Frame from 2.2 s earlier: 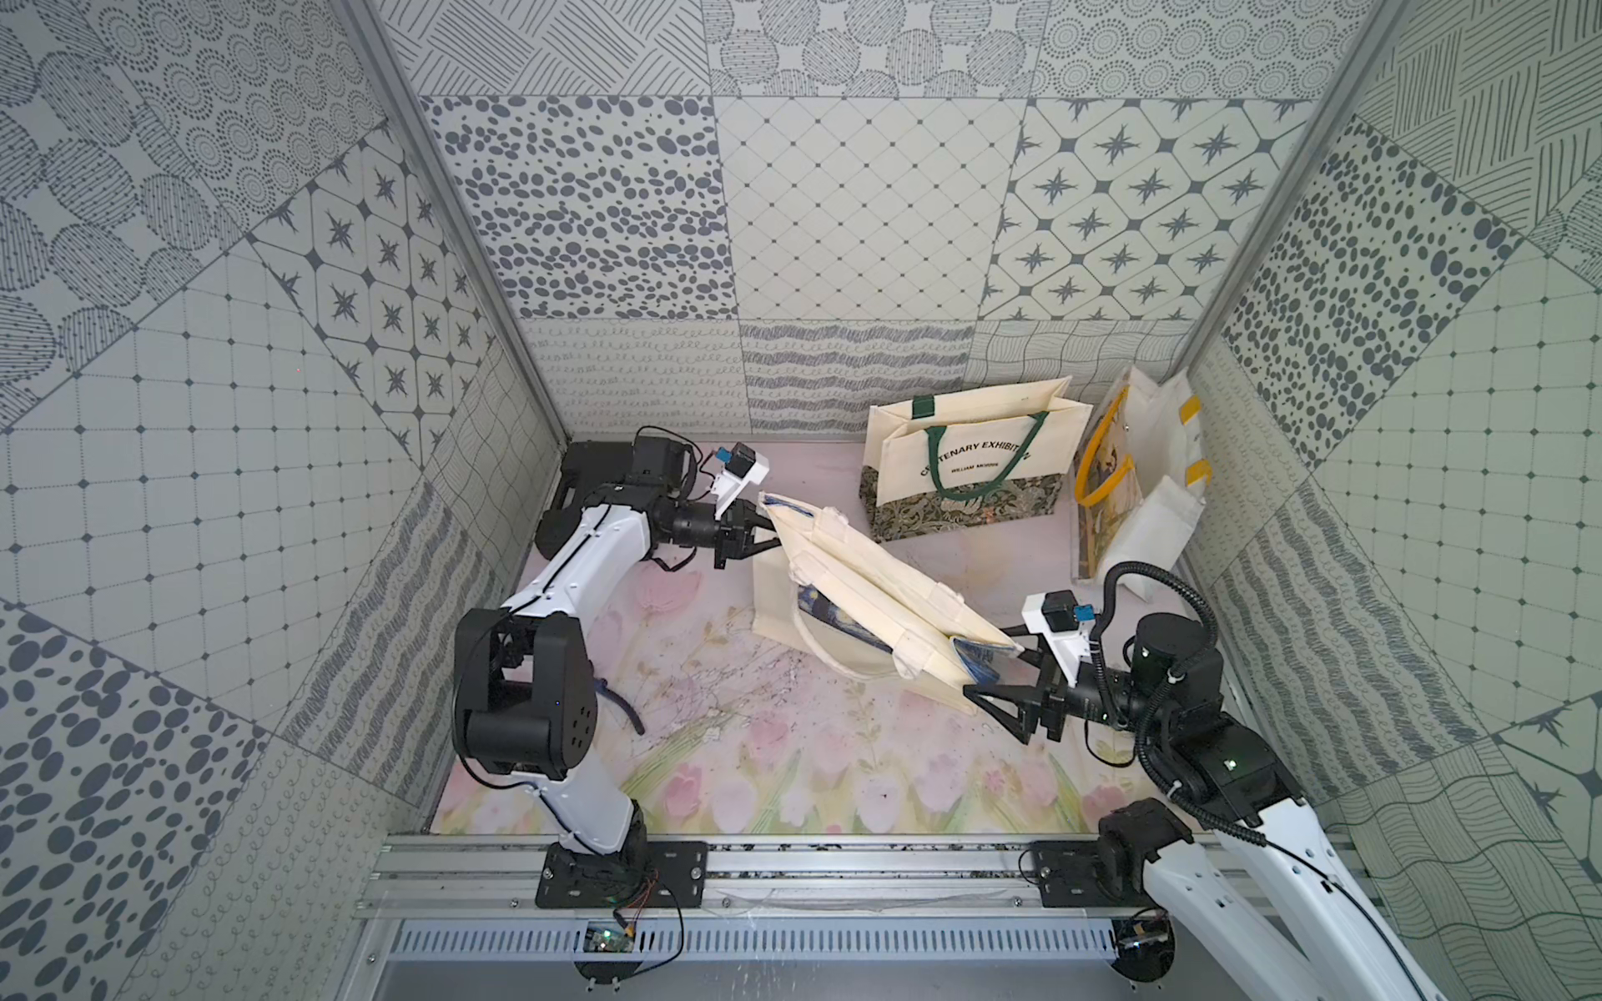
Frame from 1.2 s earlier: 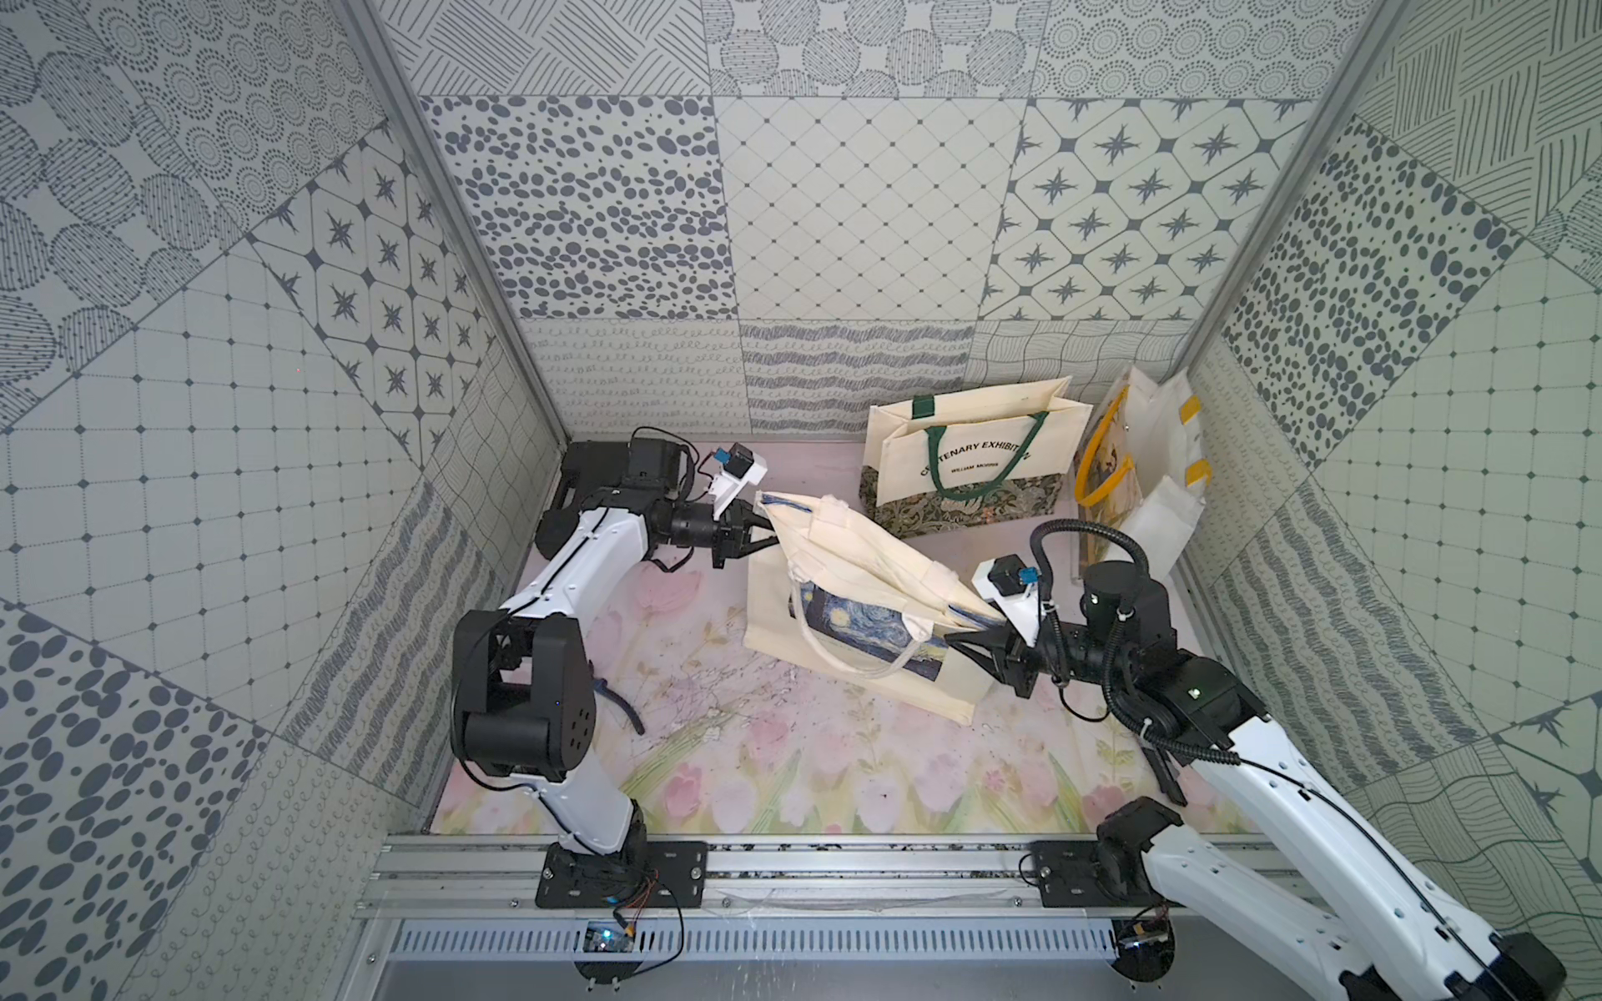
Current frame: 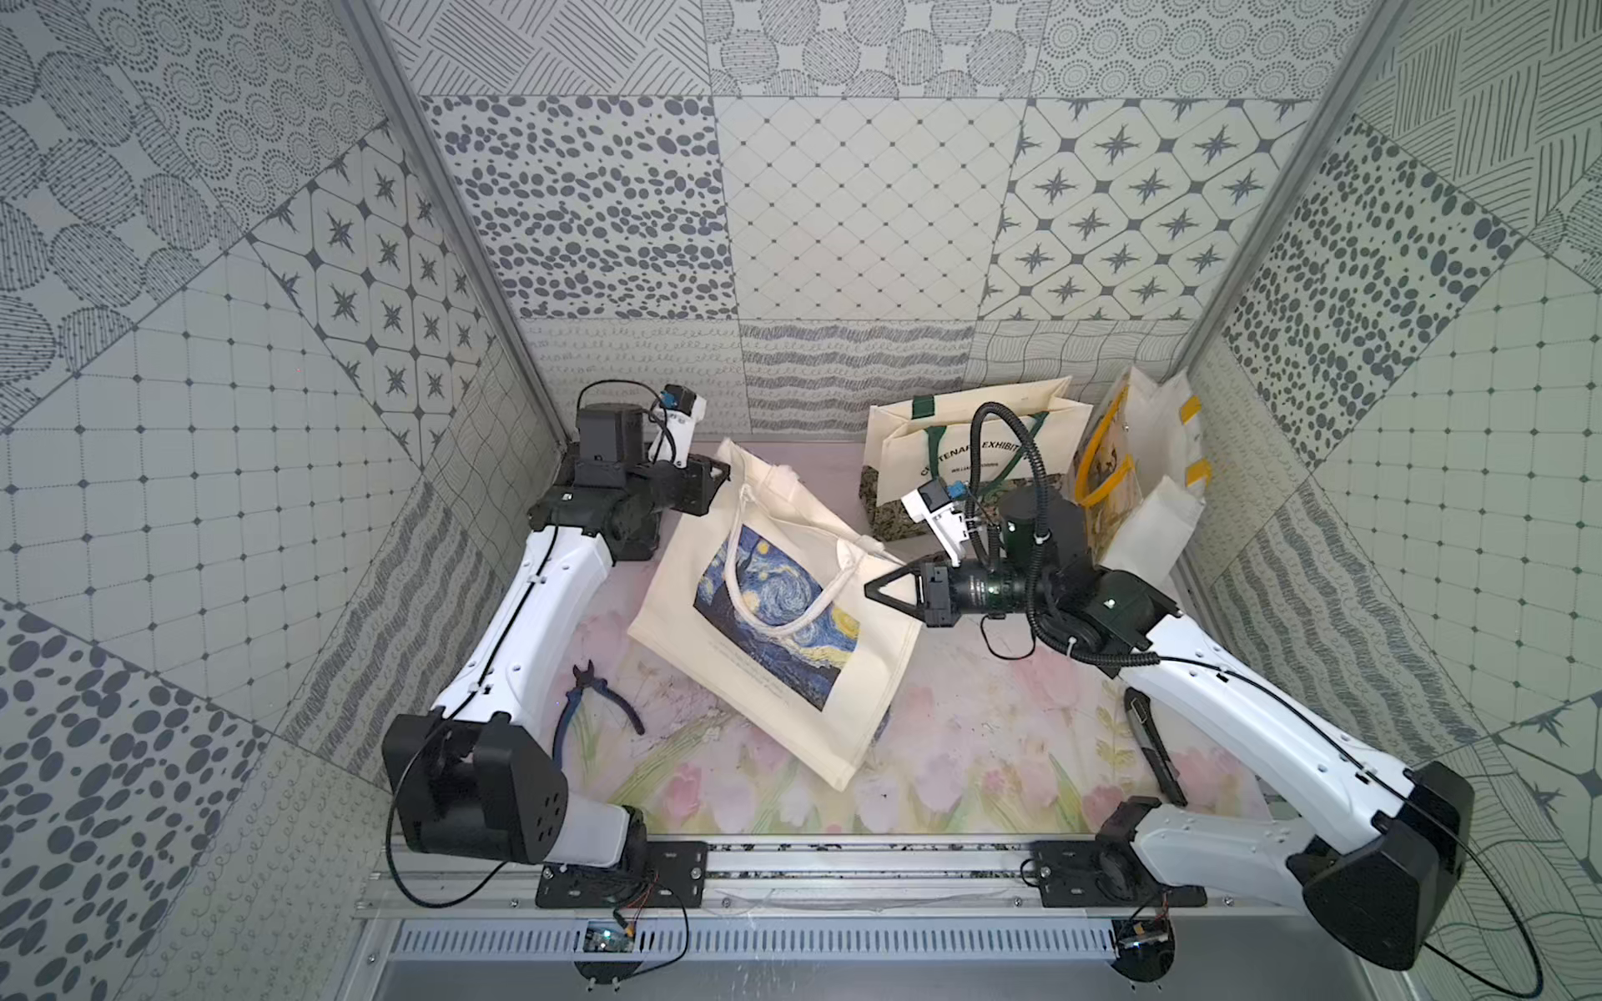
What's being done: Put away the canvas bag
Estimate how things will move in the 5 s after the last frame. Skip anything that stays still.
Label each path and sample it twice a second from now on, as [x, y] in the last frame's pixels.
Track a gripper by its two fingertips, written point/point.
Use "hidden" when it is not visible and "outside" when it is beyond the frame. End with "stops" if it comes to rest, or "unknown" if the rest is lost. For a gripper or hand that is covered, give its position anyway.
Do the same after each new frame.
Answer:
cream canvas bag with Starry Night print: [778, 608] [784, 616] [809, 616] [794, 615] [769, 607] [770, 604] [771, 603] [797, 597] [814, 592] [828, 589] [841, 584]
robot's left gripper: [716, 468]/[733, 472] [696, 496]/[719, 498] [736, 522]/[764, 531] [826, 627]/[849, 660] [848, 650]/[868, 688] [845, 634]/[848, 639] [822, 638]/[829, 646] [826, 643]/[830, 646] [811, 652]/[822, 661] [812, 658]/[827, 669] [819, 659]/[839, 673]
robot's right gripper: [865, 592]/[867, 591] [880, 611]/[883, 612] [905, 602]/[908, 603] [888, 604]/[891, 606] [866, 608]/[868, 610] [865, 601]/[867, 603] [865, 599]/[867, 602] [891, 595]/[893, 598] [909, 591]/[910, 595] [928, 586]/[929, 590] [945, 577]/[945, 581]

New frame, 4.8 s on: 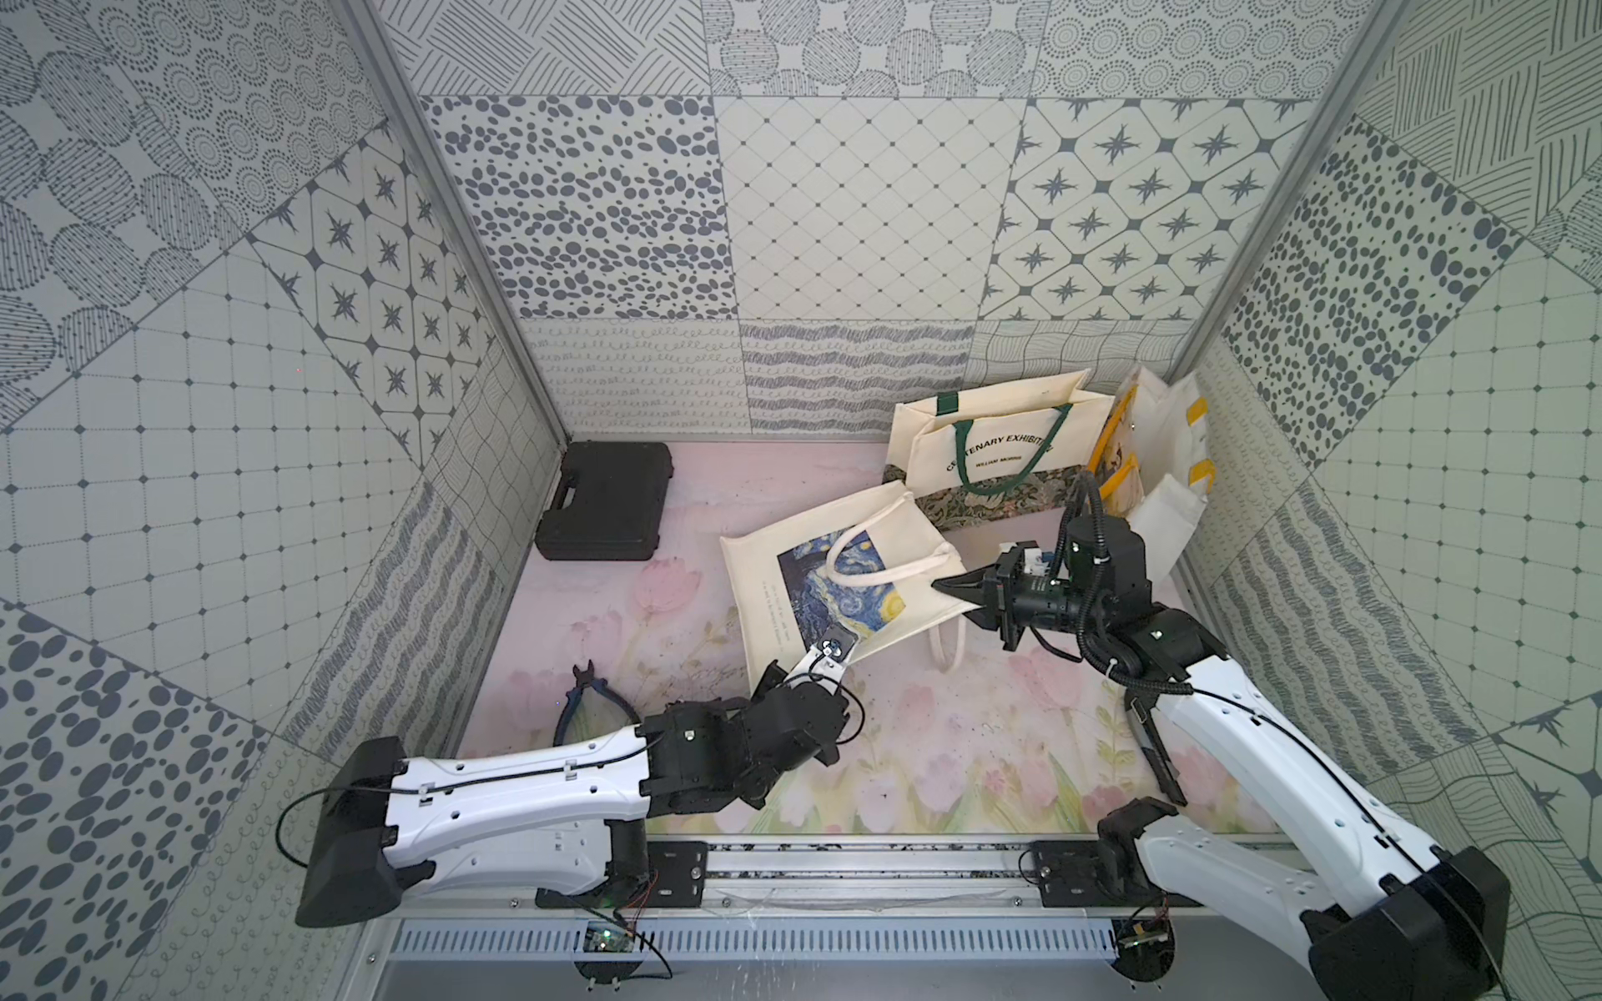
cream canvas bag with Starry Night print: [838, 586] [846, 582] [854, 578] [855, 581] [856, 583] [856, 599] [856, 615] [850, 642] [824, 650] stops
robot's left gripper: [825, 662]/[835, 669] [820, 659]/[838, 670] [816, 669]/[842, 684] [804, 686]/[836, 704] [805, 705]/[839, 723] [757, 735]/[792, 758] [724, 683]/[773, 706] [734, 639]/[782, 665] [745, 633]/[791, 660] [756, 647]/[795, 666] [751, 635]/[791, 651]
robot's right gripper: [936, 583]/[936, 587] [948, 573]/[948, 578] [954, 565]/[953, 569] [952, 558]/[952, 562] [953, 556]/[953, 561] [962, 538]/[962, 542] [950, 594]/[951, 598] [964, 667]/[967, 670] [922, 683]/[925, 686] [946, 655]/[966, 685] [950, 663]/[973, 690]

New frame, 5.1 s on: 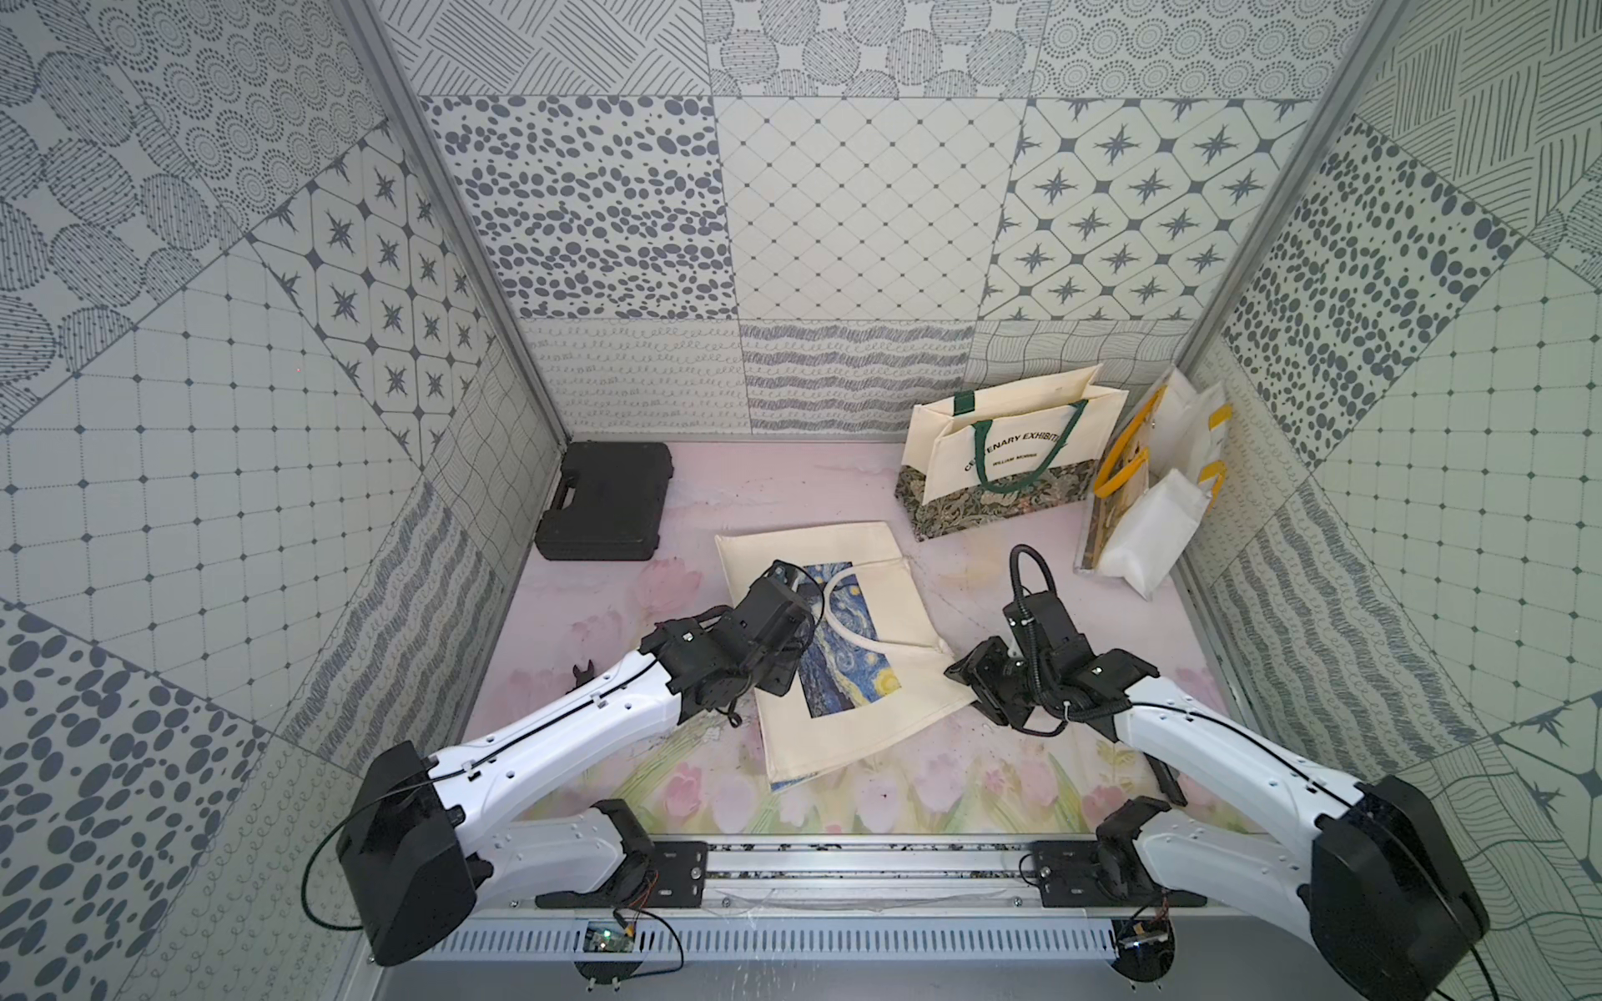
cream canvas bag with Starry Night print: [834, 646] [791, 626] [758, 620] [745, 624] [738, 626] [738, 623] [733, 621] [743, 643] [751, 661] stops
robot's left gripper: [752, 637]/[790, 652] [814, 651]/[857, 691] [832, 646]/[859, 683] [817, 653]/[819, 656] [816, 650]/[818, 653] [817, 647]/[819, 649] [812, 644]/[815, 647] [804, 652]/[820, 668] [811, 642]/[852, 685] [746, 615]/[767, 622] [718, 621]/[745, 625]
robot's right gripper: [946, 672]/[963, 694] [919, 649]/[921, 651] [872, 626]/[873, 628] [911, 621]/[918, 644] [855, 676]/[855, 676] [789, 670]/[789, 670] [875, 632]/[875, 632] [926, 588]/[926, 588] [983, 579]/[983, 579] [805, 666]/[805, 666] [781, 723]/[797, 730]

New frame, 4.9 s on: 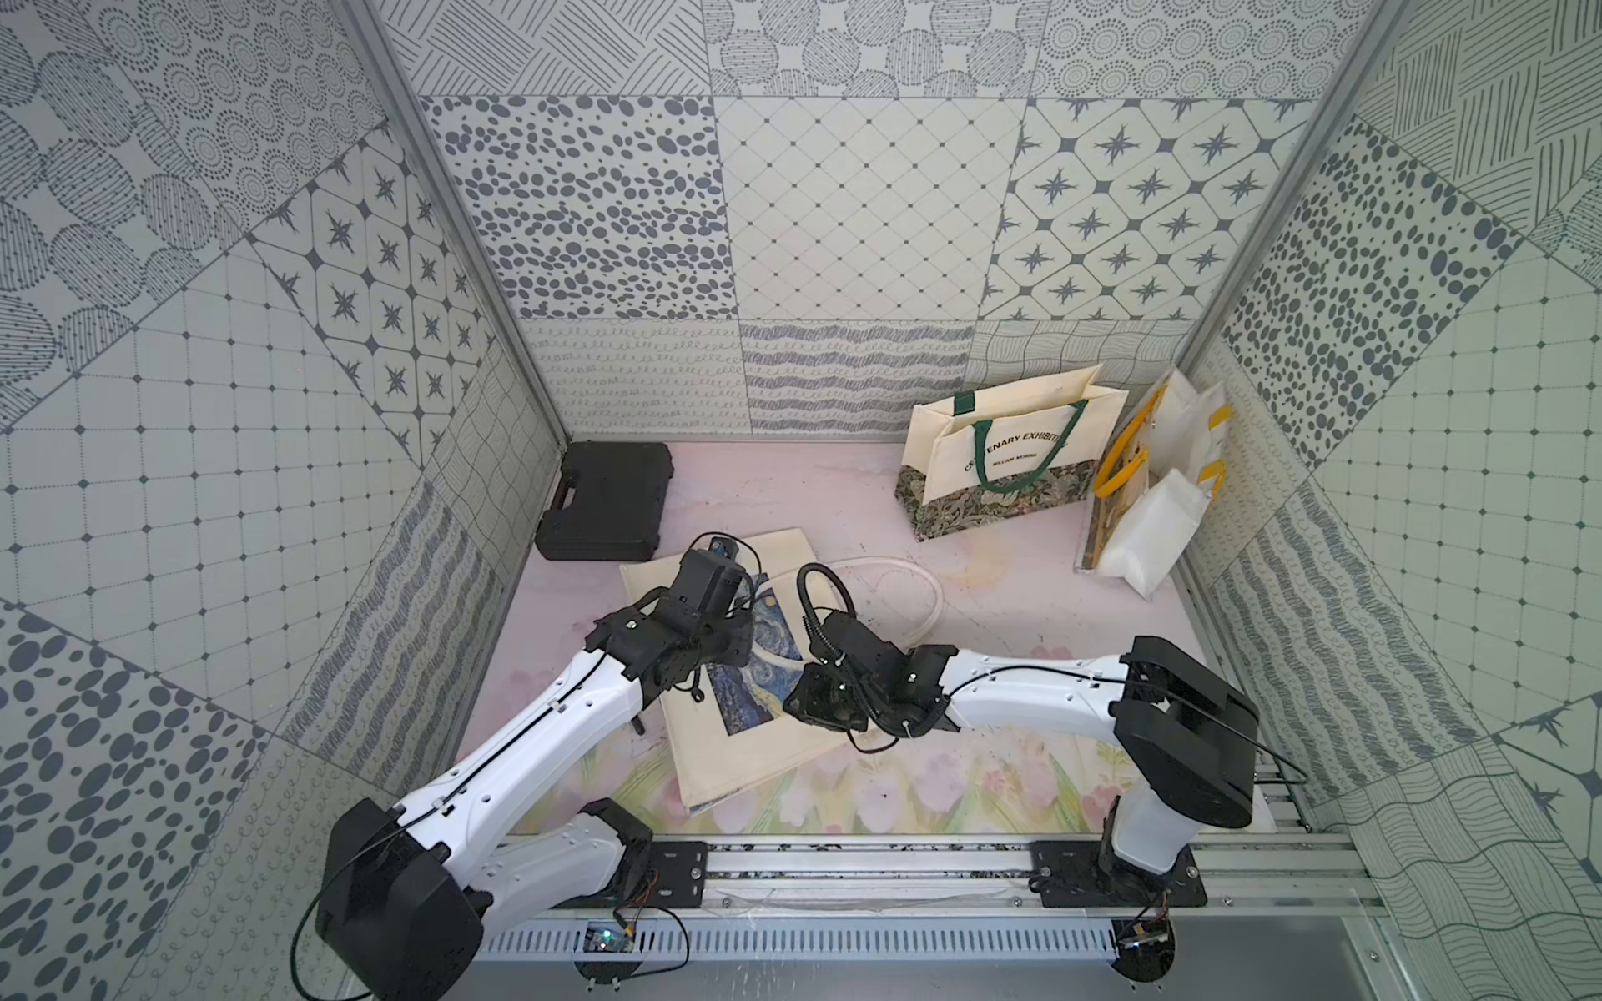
cream canvas bag with Starry Night print: [751, 661] [751, 661] [751, 661] [751, 661] [751, 661] [751, 661] [753, 661] [801, 661] [801, 686] [799, 685] [790, 657]
robot's left gripper: [719, 622]/[746, 626] [724, 623]/[749, 626] [725, 624]/[748, 627] [726, 626]/[749, 628] [726, 629]/[749, 632] [727, 630]/[749, 633] [728, 632]/[750, 635] [728, 633]/[753, 637] [738, 615]/[767, 622] [741, 598]/[770, 607] [724, 589]/[754, 597]
robot's right gripper: [784, 707]/[797, 711] [772, 764]/[786, 776] [777, 758]/[787, 773] [796, 760]/[802, 774] [804, 759]/[810, 773] [803, 748]/[807, 759] [809, 746]/[809, 747] [875, 690]/[876, 691] [901, 739]/[902, 739] [913, 723]/[914, 723] [883, 658]/[884, 658]

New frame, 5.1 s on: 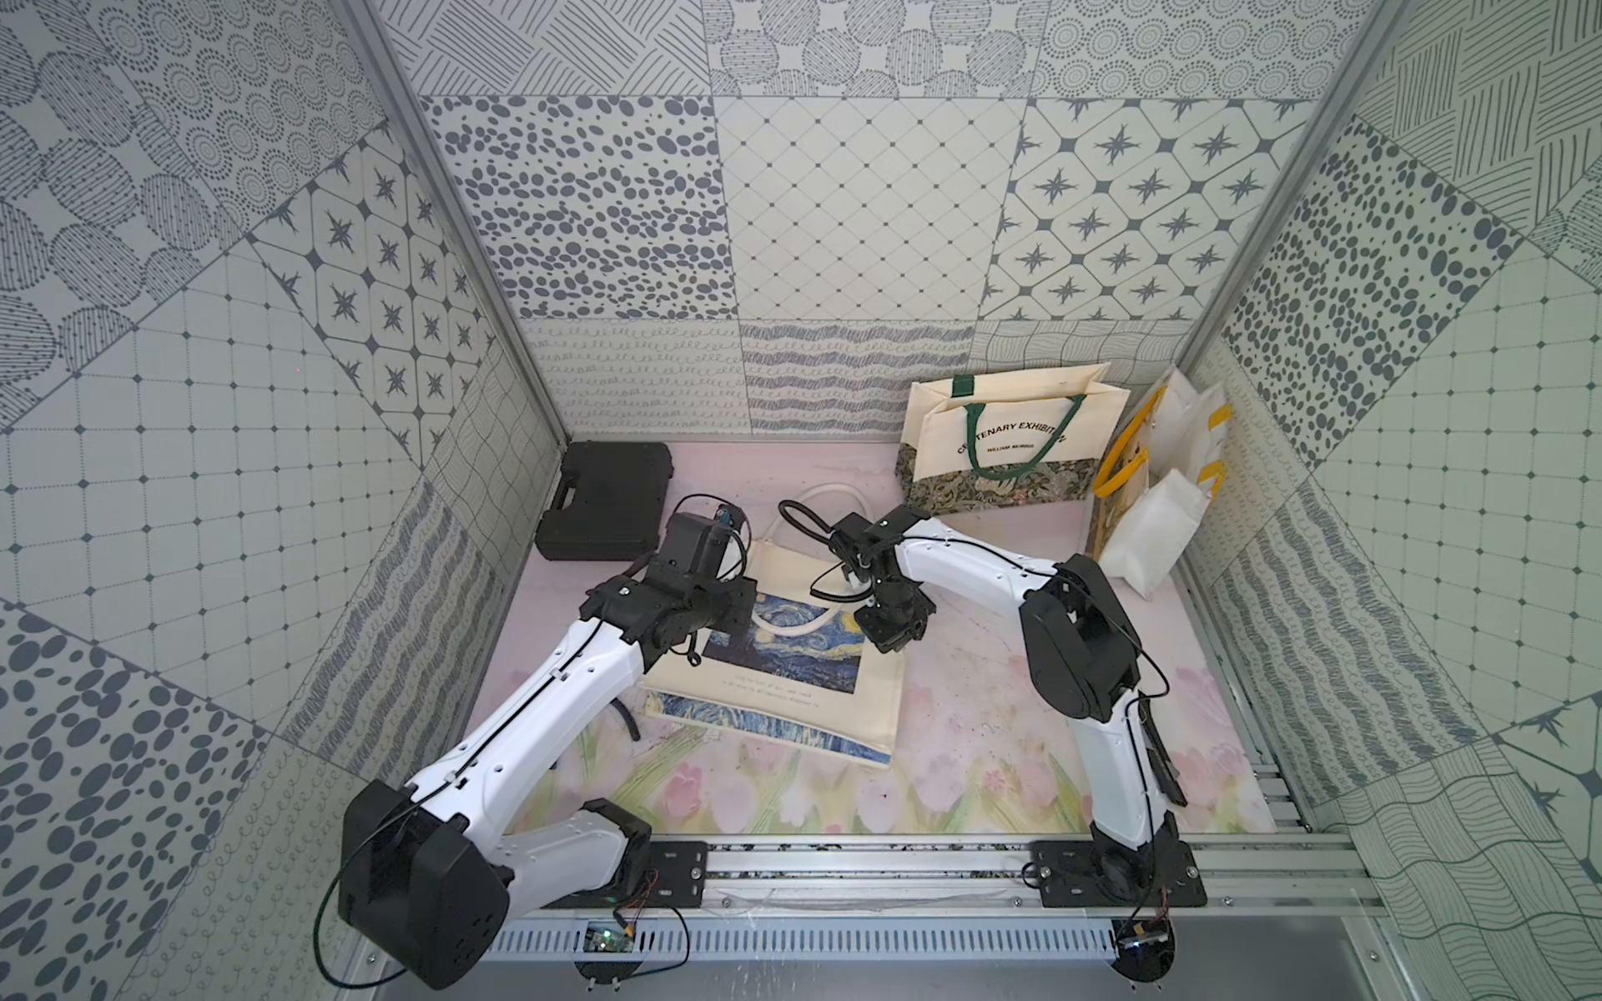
cream canvas bag with Starry Night print: [789, 651] [806, 657] [824, 663] [824, 663] [823, 663] [820, 660] [817, 656] stops
robot's left gripper: [723, 589]/[754, 597] [721, 594]/[751, 602] [731, 619]/[763, 628] [755, 648]/[757, 649] [752, 654]/[754, 654] [752, 653]/[754, 653] [755, 650]/[757, 651] [769, 684]/[770, 684] [769, 746]/[777, 749] [742, 763]/[769, 767] [745, 767]/[764, 769]
robot's right gripper: [897, 647]/[898, 647] [959, 634]/[960, 633] [919, 623]/[939, 609] [863, 641]/[863, 641] [839, 632]/[839, 632] [812, 546]/[812, 546] [845, 607]/[845, 607] [854, 710]/[854, 710] [846, 726]/[846, 726] stops

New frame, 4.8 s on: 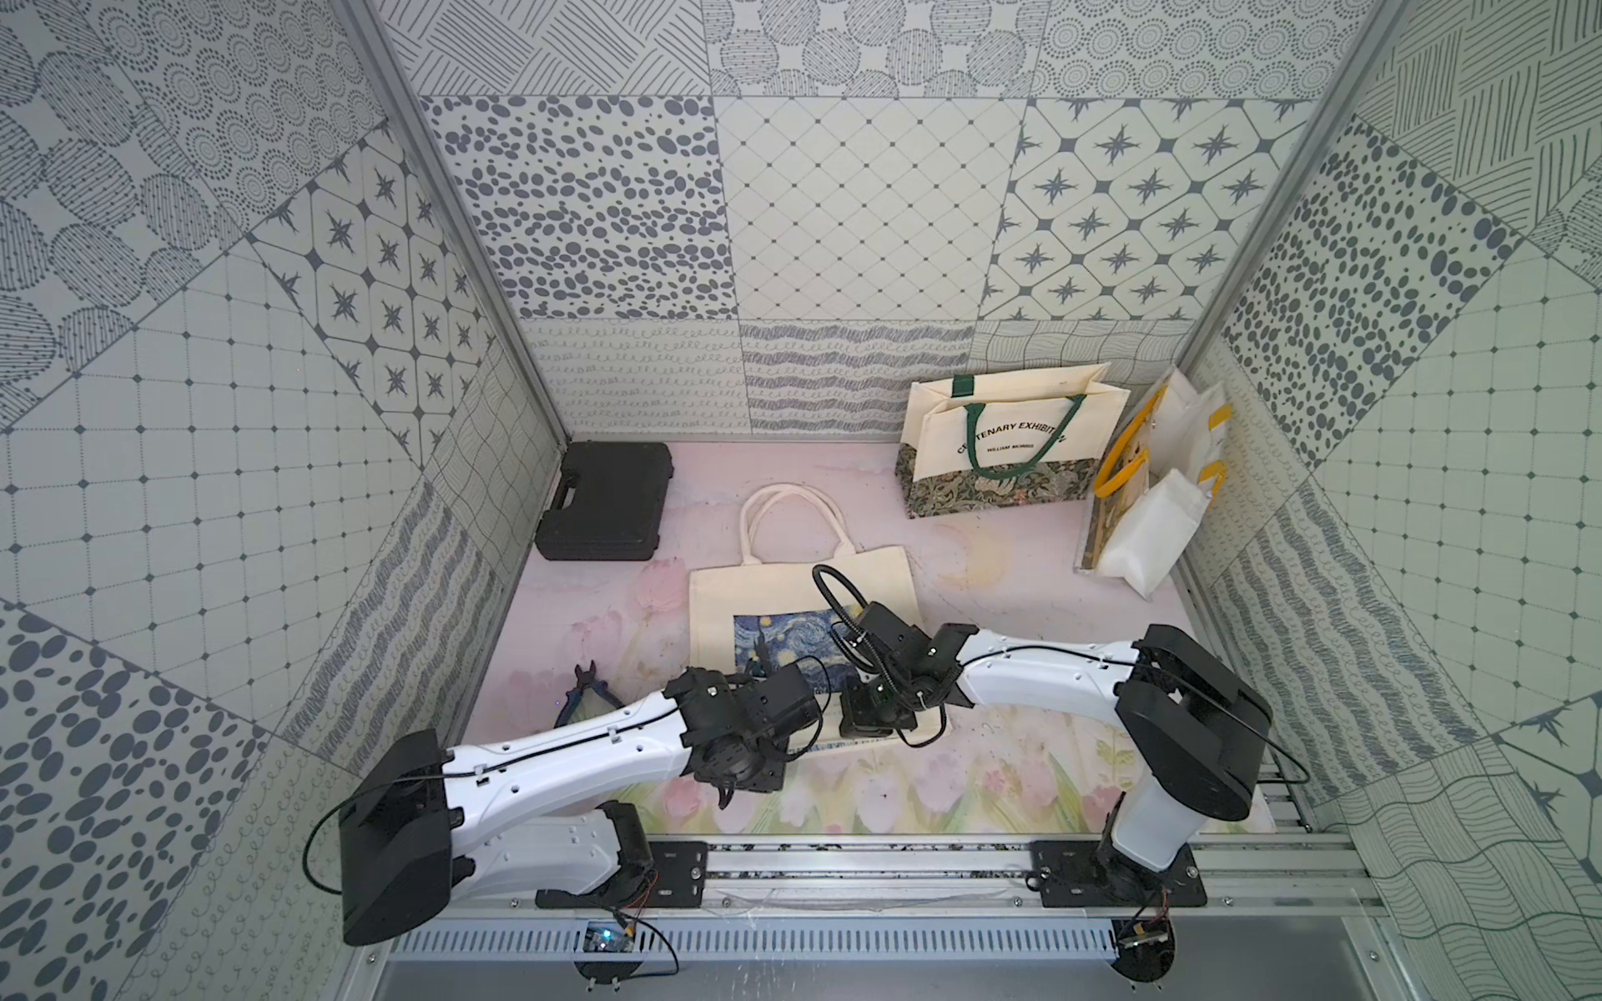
cream canvas bag with Starry Night print: [806, 651] [809, 648] [826, 617] [835, 598] stops
robot's left gripper: [744, 768]/[766, 771] [742, 751]/[761, 753] [764, 705]/[782, 706] [785, 673]/[798, 673] [825, 662]/[832, 662] [838, 672]/[842, 672] [836, 679]/[837, 679] [793, 674]/[795, 674] [740, 686]/[742, 685] [731, 691]/[732, 690] [732, 655]/[739, 649]
robot's right gripper: [840, 733]/[840, 733] [841, 725]/[841, 725] [847, 667]/[847, 667] [849, 676]/[849, 676] [841, 667]/[841, 667] [845, 670]/[845, 670] [860, 676]/[860, 676] [877, 674]/[877, 674] [907, 674]/[907, 674] [951, 672]/[951, 672] [956, 689]/[956, 689]

